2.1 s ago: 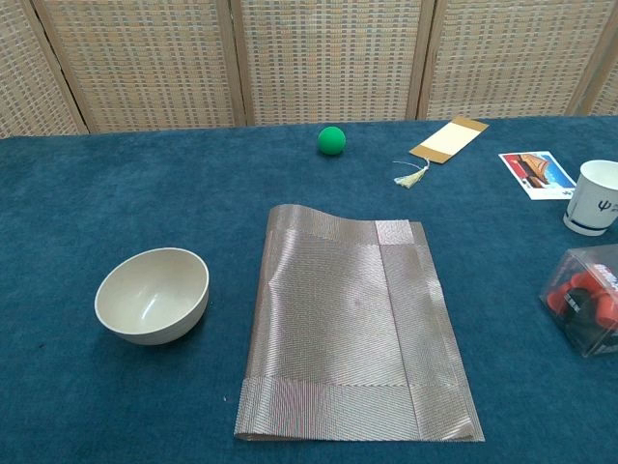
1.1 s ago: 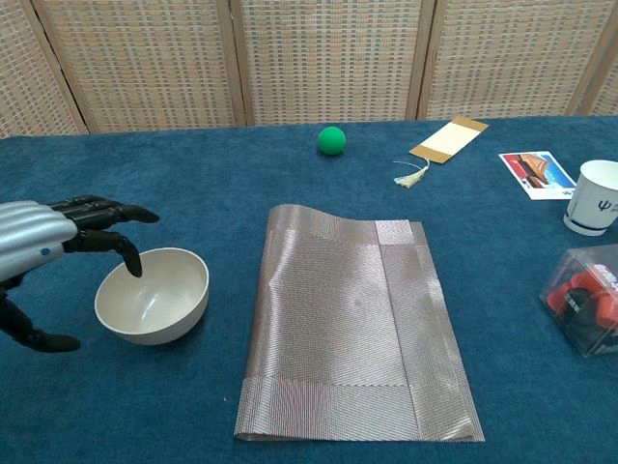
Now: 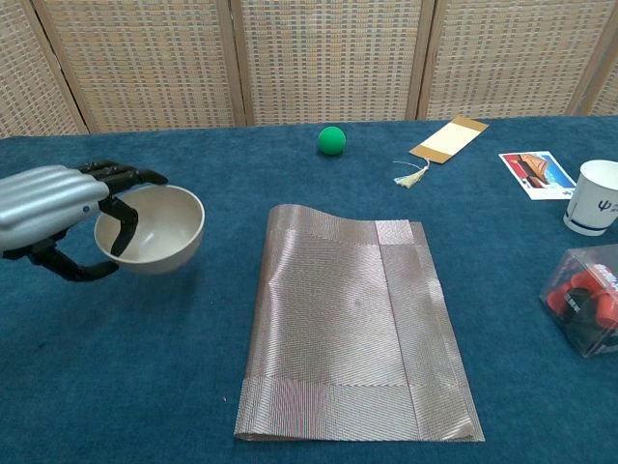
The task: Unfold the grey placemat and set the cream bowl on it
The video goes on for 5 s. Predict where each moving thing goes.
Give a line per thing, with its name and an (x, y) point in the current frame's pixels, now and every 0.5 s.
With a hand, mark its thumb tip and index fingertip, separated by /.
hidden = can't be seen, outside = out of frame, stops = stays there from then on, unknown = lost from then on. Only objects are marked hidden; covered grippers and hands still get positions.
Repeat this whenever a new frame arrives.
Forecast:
cream bowl: (150, 230) (98, 165) (97, 177) (100, 185) stops
left robot hand: (116, 266)/(116, 253) (82, 195)/(82, 177) (79, 202)/(88, 155) (90, 189)/(119, 93) (174, 221)/(223, 134) (317, 331)/(387, 298) (380, 384)/(453, 372) (414, 411)/(484, 409) (425, 429)/(489, 429) (428, 429)/(471, 429) (431, 427)/(452, 428)

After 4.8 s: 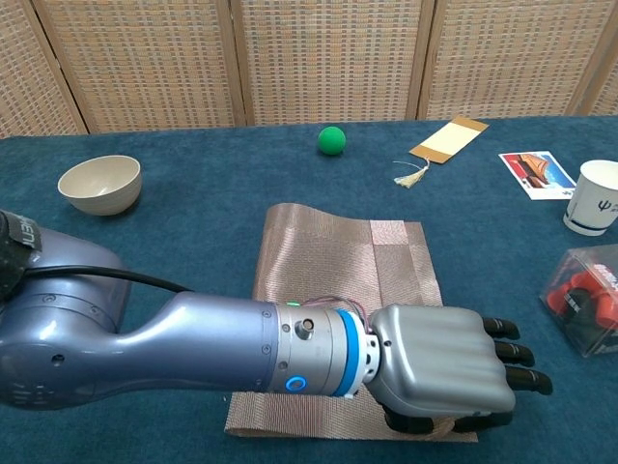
grey woven placemat: (348, 330) (345, 328) (345, 327) (346, 325) (332, 315) (265, 294) (245, 310) (246, 318) stops
left robot hand: (430, 426)/(456, 427) (432, 423)/(448, 423) (434, 409)/(444, 408) (405, 350)/(413, 348) (240, 262)/(249, 256) (68, 269)/(76, 260) (7, 266)/(34, 185) outside outside outside outside
right robot hand: outside outside outside outside outside outside outside (616, 276)/(571, 169) (542, 372)/(412, 280) (458, 441)/(330, 381) (449, 453)/(328, 403)

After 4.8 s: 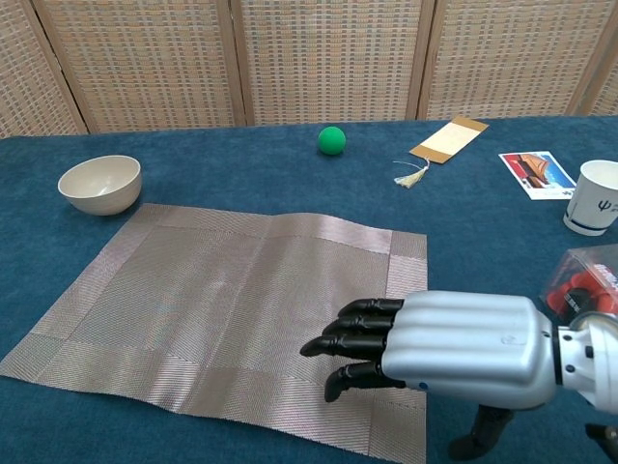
grey woven placemat: (246, 318) (246, 318) (244, 316) (238, 312) (234, 309) (234, 309) (234, 309) (243, 307) (267, 310) (295, 317) (306, 322)
right robot hand: (453, 450)/(329, 397) (442, 459)/(324, 414) (421, 454)/(307, 402) (407, 441)/(314, 402) (397, 430)/(335, 407) (393, 423)/(370, 418) (393, 416)/(384, 416) (423, 389)/(414, 390) (482, 362)/(473, 363) (529, 363)/(520, 364) (550, 371)/(534, 368)

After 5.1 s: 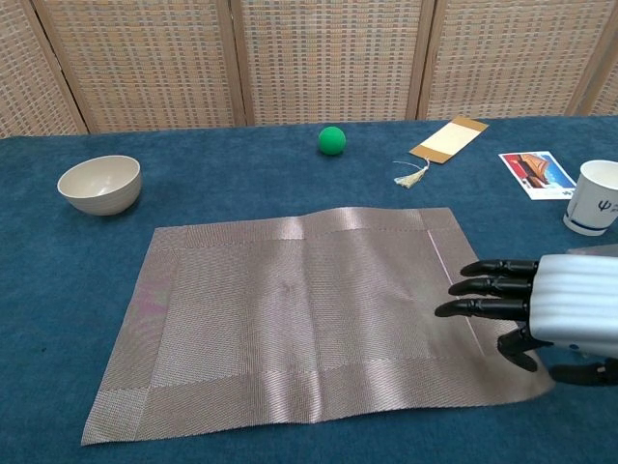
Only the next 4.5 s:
cream bowl: (100, 185) (100, 185) (100, 185) (100, 185) (101, 185) (119, 156) (228, 191) (296, 262) (298, 274) (298, 274)
left robot hand: outside outside (0, 179)/(29, 75) (52, 218)/(79, 173) (96, 211)/(97, 192) (111, 186)/(109, 163) (201, 228)/(205, 207) (255, 292)/(263, 278) (225, 283)/(317, 194) (66, 150)/(93, 16)
right robot hand: (552, 373)/(533, 368) (616, 285)/(503, 189) outside outside outside outside outside outside outside outside

